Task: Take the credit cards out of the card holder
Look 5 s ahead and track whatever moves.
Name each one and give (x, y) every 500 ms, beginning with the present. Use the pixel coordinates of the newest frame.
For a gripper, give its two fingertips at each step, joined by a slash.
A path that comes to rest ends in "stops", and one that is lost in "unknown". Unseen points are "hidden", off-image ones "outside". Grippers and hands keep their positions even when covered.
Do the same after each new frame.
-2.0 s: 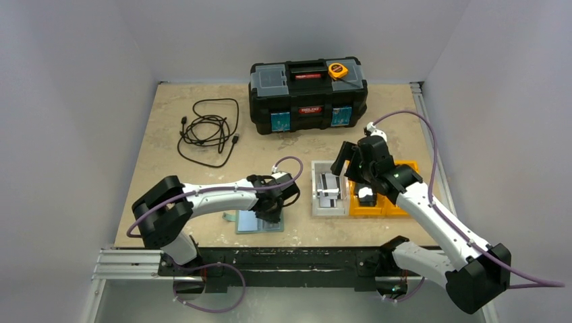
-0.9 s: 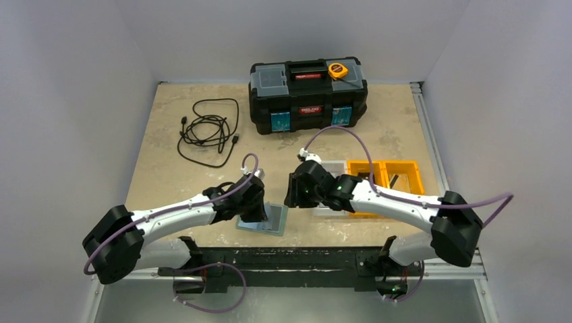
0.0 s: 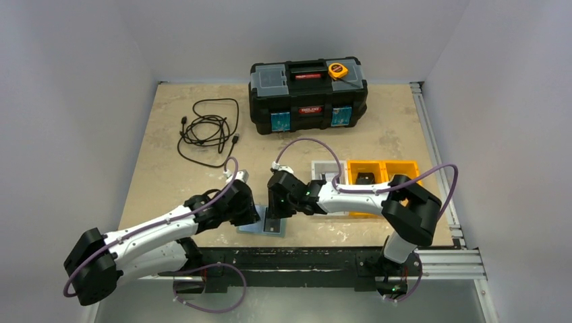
robot's left gripper: (255, 218)/(259, 218) (236, 217)/(242, 215) (248, 218)/(253, 217) (264, 215)/(267, 214) (262, 218)/(265, 218) (261, 218)/(263, 217) (258, 217)/(261, 216) stops
robot's right gripper: (268, 216)/(270, 216) (253, 222)/(256, 222) (258, 214)/(264, 213) (278, 218)/(285, 217) (280, 219)/(283, 218) (281, 217)/(285, 216) (275, 212)/(279, 212) (275, 215)/(277, 215) stops

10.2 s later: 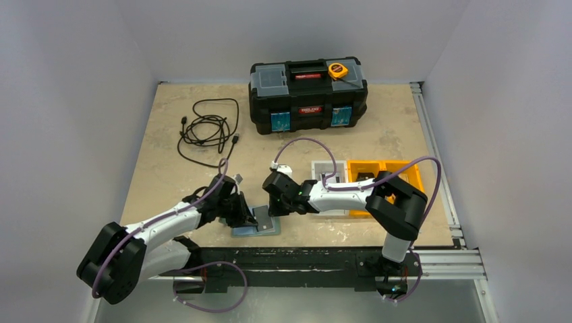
robot's left gripper: (257, 224)/(257, 224) (252, 225)/(252, 225) (248, 218)/(249, 218) (248, 218)/(248, 218) (250, 217)/(250, 217) (243, 219)/(246, 217) (248, 222)/(249, 221) (251, 221)/(251, 221) (251, 220)/(251, 220) (248, 220)/(248, 220) (245, 220)/(245, 220)

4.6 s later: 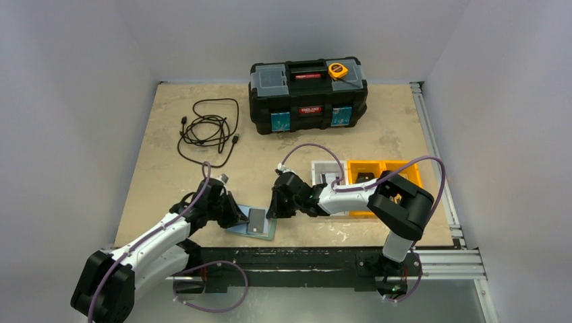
black credit card: (256, 221) (254, 221) (254, 221) (251, 221) (249, 221) (247, 220) (239, 213) (239, 199) (255, 187) (266, 185) (271, 186)
robot's left gripper: (248, 220)/(248, 220) (242, 219)/(242, 219) (241, 217)/(243, 216) (248, 218)/(252, 216) (249, 217)/(249, 217) (240, 217)/(240, 217) (232, 208)/(232, 208) (234, 194)/(234, 194) (249, 182)/(249, 182) (258, 180)/(258, 180) (256, 185)/(259, 182)
robot's right gripper: (270, 216)/(270, 216) (270, 216)/(270, 216) (270, 216)/(270, 216) (270, 216)/(270, 216) (270, 216)/(270, 216) (270, 216)/(270, 216) (270, 215)/(270, 215) (267, 201)/(285, 200) (263, 189)/(276, 190) (267, 185)/(270, 186) (274, 183)/(274, 183)

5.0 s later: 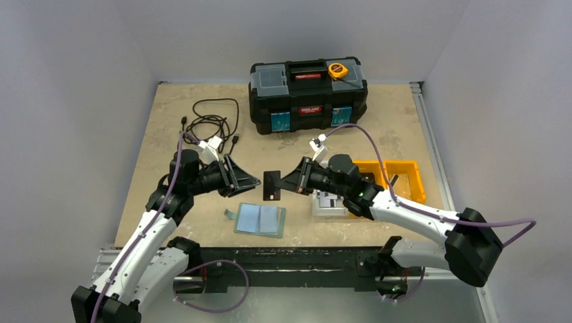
black credit card: (272, 186) (327, 172) (364, 182) (364, 187) (365, 192) (365, 192) (365, 192) (365, 192) (364, 189) (364, 183) (364, 181)
robot's left gripper: (255, 185)/(259, 181) (243, 190)/(254, 184) (242, 192)/(254, 187) (241, 197)/(254, 191) (247, 207)/(260, 203) (261, 215)/(274, 217) (264, 218)/(277, 222) (272, 221)/(275, 222) (266, 219)/(266, 219) (266, 219)/(266, 219) (259, 218)/(264, 216)
robot's right gripper: (276, 183)/(276, 183) (327, 167)/(327, 167) (366, 177)/(366, 177) (362, 177)/(367, 179) (350, 170)/(363, 174) (335, 171)/(348, 174) (329, 174)/(342, 177) (323, 177)/(336, 180) (311, 187)/(323, 188) (280, 209)/(288, 208) (266, 214)/(272, 214)

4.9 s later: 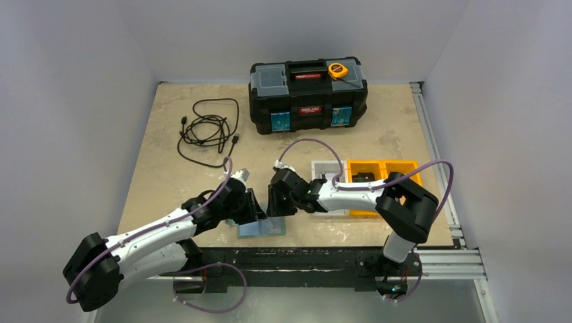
silver credit card: (273, 221) (273, 221) (273, 221) (271, 221) (270, 220) (270, 220) (269, 220) (267, 220) (266, 220) (264, 220) (259, 221)
robot's left gripper: (262, 217)/(265, 216) (236, 215)/(243, 213) (236, 217)/(241, 216) (253, 215)/(256, 214) (260, 219)/(262, 218) (261, 220)/(262, 219) (261, 220)/(263, 219) (262, 219)/(262, 219) (258, 221)/(258, 221) (256, 221)/(256, 221) (253, 221)/(253, 221)
robot's right gripper: (267, 214)/(273, 214) (251, 219)/(257, 218) (245, 224)/(250, 223) (265, 203)/(273, 203) (278, 212)/(284, 212) (275, 215)/(279, 214) (274, 217)/(277, 217) stops

